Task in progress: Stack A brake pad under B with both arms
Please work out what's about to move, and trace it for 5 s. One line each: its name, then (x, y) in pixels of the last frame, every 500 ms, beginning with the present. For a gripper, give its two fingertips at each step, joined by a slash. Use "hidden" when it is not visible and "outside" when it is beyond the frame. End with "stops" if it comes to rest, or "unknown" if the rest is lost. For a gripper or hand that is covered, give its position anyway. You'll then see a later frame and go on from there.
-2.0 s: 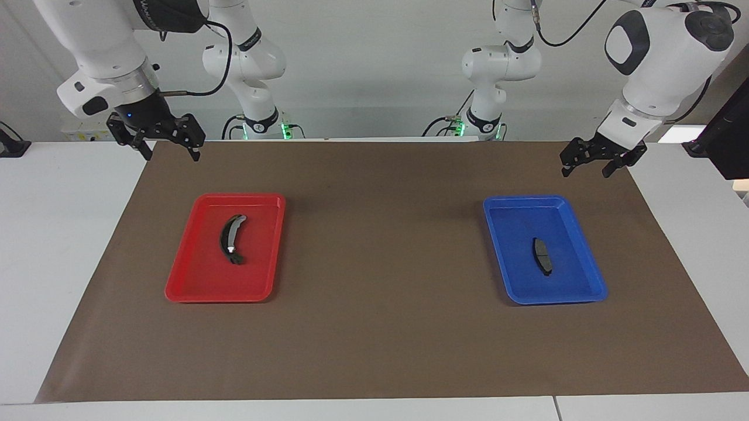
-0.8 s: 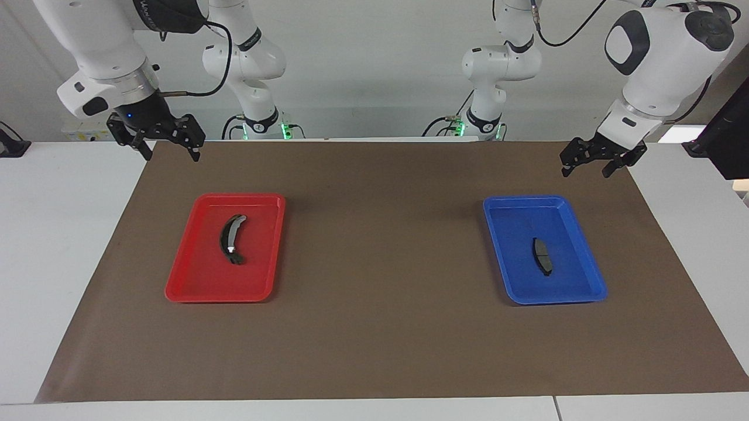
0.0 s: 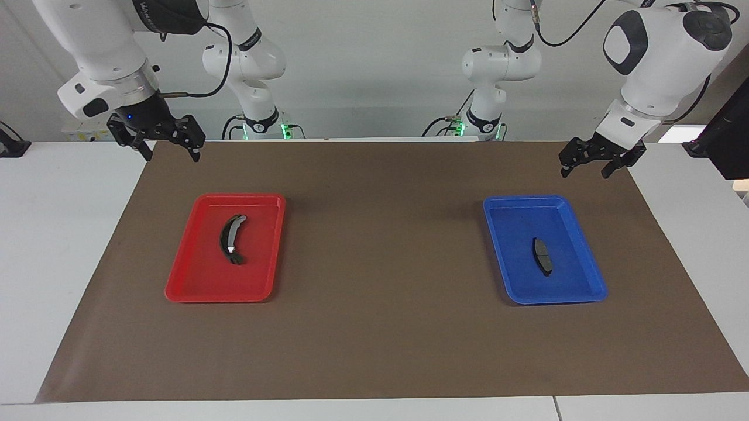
small flat dark brake pad: (542, 256) (542, 256) (542, 256) (542, 256) (542, 255) (530, 248) (446, 237) (398, 232) (385, 237) stops
curved black and grey brake pad: (233, 239) (233, 239) (233, 239) (233, 239) (233, 239) (233, 239) (233, 239) (233, 238) (241, 235) (269, 228) (345, 226)
robot's left gripper: (567, 174)/(605, 174) (558, 191)/(595, 192) (538, 238)/(571, 239) (526, 257)/(554, 257) (536, 256)/(549, 256) (531, 247)/(544, 248) (436, 233)/(449, 235) (384, 231)/(396, 233) (377, 237)/(396, 238) (425, 254)/(457, 256) (512, 238)/(549, 244)
robot's right gripper: (150, 157)/(194, 158) (150, 157)/(194, 158) (153, 164)/(197, 165) (185, 207)/(222, 206) (206, 241)/(239, 237) (209, 245)/(241, 241) (211, 245)/(241, 241) (220, 246)/(235, 244) (220, 244)/(234, 242) (259, 234)/(275, 233) (332, 229)/(347, 228)

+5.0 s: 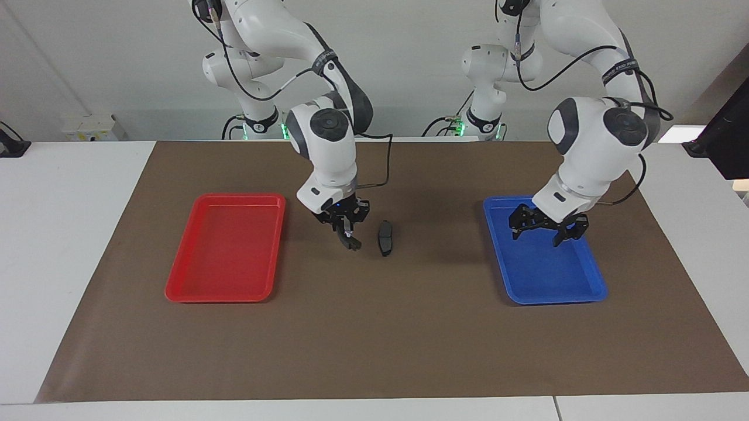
curved black and grey brake pad: (348, 226) (382, 236) stops
robot's left gripper: (514, 237)/(551, 244) (567, 206)/(607, 213) (578, 169)/(618, 175) (575, 169)/(614, 173) stops
robot's right gripper: (333, 229)/(348, 229) (368, 241)/(382, 241) (372, 239)/(386, 239) (372, 240)/(386, 240) (374, 239)/(387, 238) (365, 236)/(396, 234) (335, 238)/(369, 239) (223, 232)/(261, 237) (171, 178)/(212, 184) (160, 153)/(203, 156) (160, 149)/(203, 152)

